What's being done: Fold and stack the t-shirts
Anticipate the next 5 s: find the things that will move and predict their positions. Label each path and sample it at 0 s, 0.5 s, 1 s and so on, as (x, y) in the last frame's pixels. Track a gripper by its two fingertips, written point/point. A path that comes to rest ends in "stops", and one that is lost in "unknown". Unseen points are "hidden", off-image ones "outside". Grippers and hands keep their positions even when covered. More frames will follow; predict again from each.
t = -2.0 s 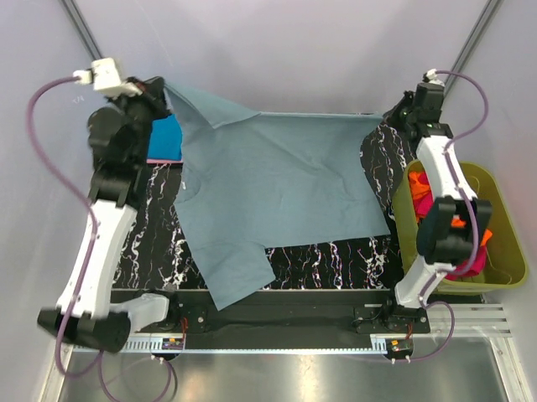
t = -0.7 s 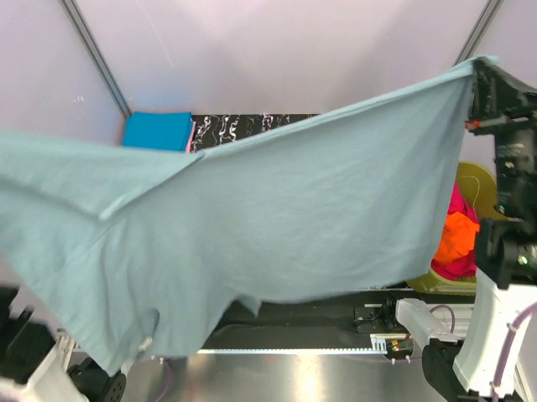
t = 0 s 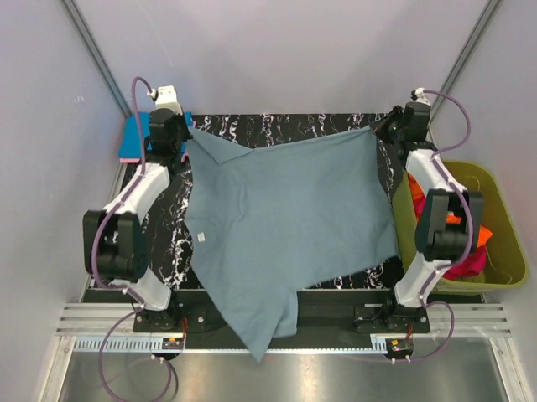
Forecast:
grey-blue t-shirt: (282, 222) (279, 204) (279, 205) (279, 209) (279, 209) (279, 209) (279, 210) (279, 207) stops
robot's left gripper: (180, 121)/(180, 121) (192, 120)/(192, 120) (192, 130)/(192, 130) (198, 156)/(198, 156) (197, 163)/(197, 163) (201, 170)/(201, 170) (204, 178)/(204, 178) (196, 135)/(196, 135) (190, 117)/(190, 117) (194, 134)/(194, 134) (197, 152)/(197, 152)
robot's right gripper: (372, 126)/(372, 126) (363, 126)/(363, 126) (363, 126)/(363, 126) (366, 133)/(366, 133) (366, 140)/(366, 140) (368, 147)/(368, 147) (368, 152)/(368, 152) (369, 118)/(369, 118) (365, 112)/(365, 112) (363, 129)/(363, 129) (367, 138)/(367, 138)

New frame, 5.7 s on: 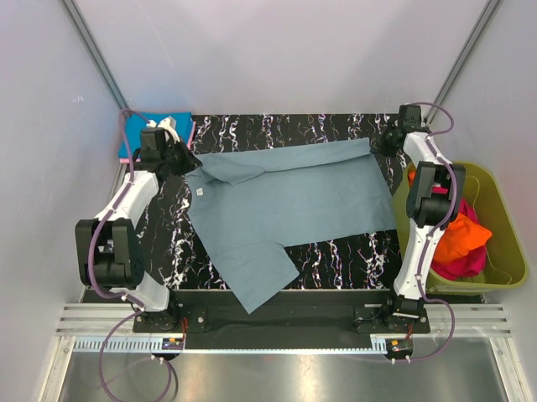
robot's left gripper: (200, 163)/(200, 163) (202, 173)/(202, 173) (203, 177)/(203, 177) (205, 178)/(205, 178) (202, 195)/(206, 194) (200, 163)/(204, 161) (200, 153)/(204, 151) (199, 164)/(203, 161) (193, 159)/(201, 154) (221, 204)/(232, 202) (208, 197)/(220, 193)
robot's right gripper: (372, 152)/(372, 152) (373, 154)/(373, 154) (373, 158)/(373, 158) (374, 163)/(378, 165) (374, 150)/(386, 157) (366, 143)/(373, 149) (360, 136)/(363, 139) (360, 142)/(363, 145) (362, 140)/(372, 148) (329, 150)/(347, 158) (278, 209)/(291, 212)

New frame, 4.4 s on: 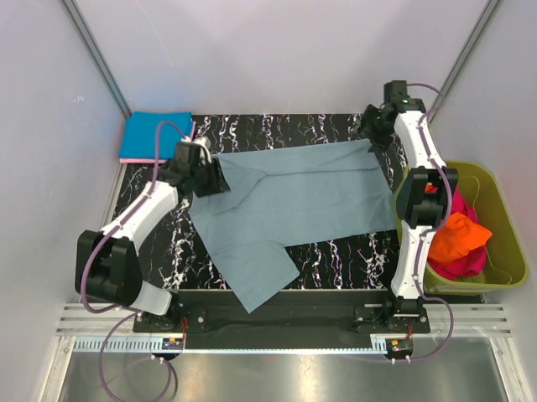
robot's left gripper: (218, 190)/(228, 188) (216, 200)/(226, 198) (206, 199)/(217, 194) (227, 208)/(236, 206) (231, 198)/(231, 198) (220, 173)/(220, 173) (222, 168)/(222, 168) (222, 163)/(222, 163) (223, 165)/(223, 165) (223, 166)/(223, 166) (222, 174)/(222, 174)
robot's right gripper: (350, 141)/(367, 151) (284, 205)/(297, 208) (267, 205)/(280, 209) (257, 198)/(263, 202) (253, 198)/(258, 202) (248, 192)/(249, 193) (243, 181)/(246, 185) (238, 178)/(240, 182) (237, 178)/(240, 182) (238, 180)/(238, 180) (241, 182)/(241, 182)

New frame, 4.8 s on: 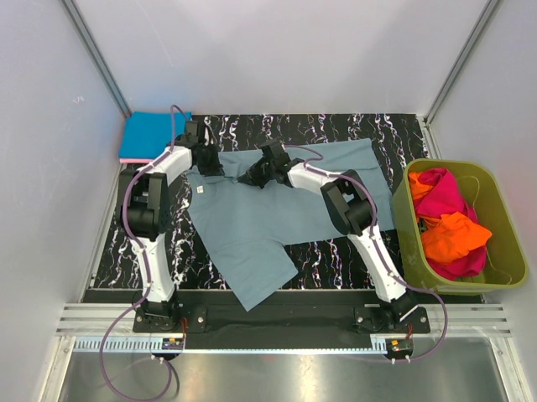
robot's left gripper: (223, 173)/(223, 173) (227, 181)/(227, 181) (223, 202)/(230, 199) (214, 213)/(218, 210) (220, 212)/(223, 209) (220, 207)/(220, 207) (217, 203)/(217, 203) (217, 209)/(217, 209) (216, 211)/(216, 211) (205, 212)/(210, 208) (205, 155)/(210, 151)
robot's right gripper: (240, 181)/(240, 181) (247, 187)/(247, 187) (256, 190)/(256, 190) (256, 193)/(256, 193) (258, 193)/(258, 193) (258, 193)/(258, 193) (260, 196)/(260, 196) (263, 202)/(263, 202) (266, 199)/(266, 199) (274, 198)/(282, 201) (316, 149)/(327, 155)

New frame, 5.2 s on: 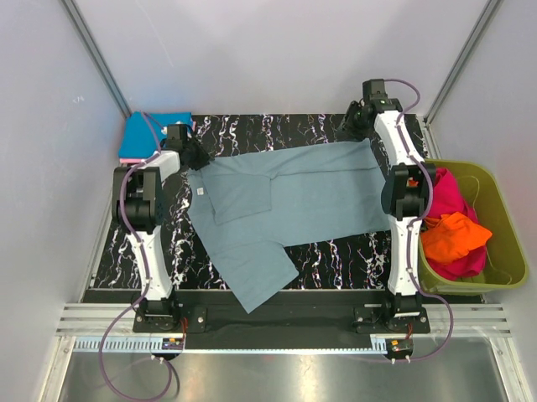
robot's left gripper: (208, 161)/(212, 158) (192, 161)/(196, 157) (194, 161)/(199, 157) (211, 151)/(219, 145) (213, 171)/(221, 165) (201, 181)/(210, 174) (202, 183)/(211, 178) (215, 269)/(224, 265) (216, 280)/(224, 275) (221, 276)/(228, 271) (224, 273)/(224, 273)
robot's right gripper: (335, 135)/(344, 140) (351, 145)/(360, 150) (358, 138)/(369, 146) (358, 137)/(372, 147) (337, 155)/(355, 164) (332, 187)/(350, 194) (337, 192)/(356, 200) (337, 202)/(356, 210) (337, 205)/(356, 213) stops

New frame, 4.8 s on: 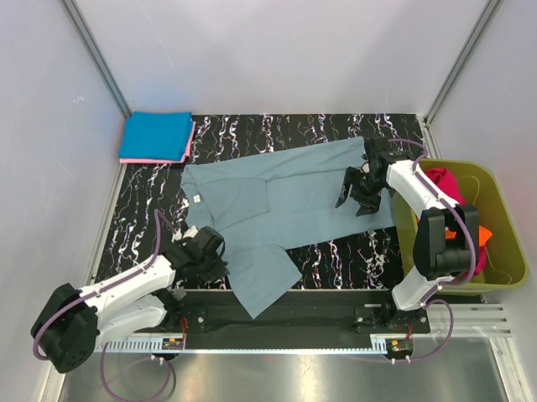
grey-blue t-shirt: (279, 211) (279, 211) (270, 214) (269, 215) (269, 215) (269, 215) (269, 210) (272, 194) (274, 191) stops
robot's left gripper: (226, 272)/(226, 272) (222, 263)/(222, 263) (198, 260)/(198, 260) (195, 259)/(195, 259) (195, 258)/(195, 258) (195, 258)/(195, 258) (197, 240)/(197, 240) (194, 201)/(194, 201) (197, 188)/(197, 188) (195, 181)/(195, 181) (193, 183)/(193, 183)
robot's right gripper: (337, 207)/(356, 215) (349, 211)/(362, 219) (354, 217)/(367, 226) (361, 236)/(373, 243) (361, 239)/(368, 243) (365, 241)/(365, 241) (365, 226)/(365, 226) (359, 199)/(360, 199) (357, 192)/(357, 192) (356, 187)/(357, 187) (357, 187)/(358, 188)

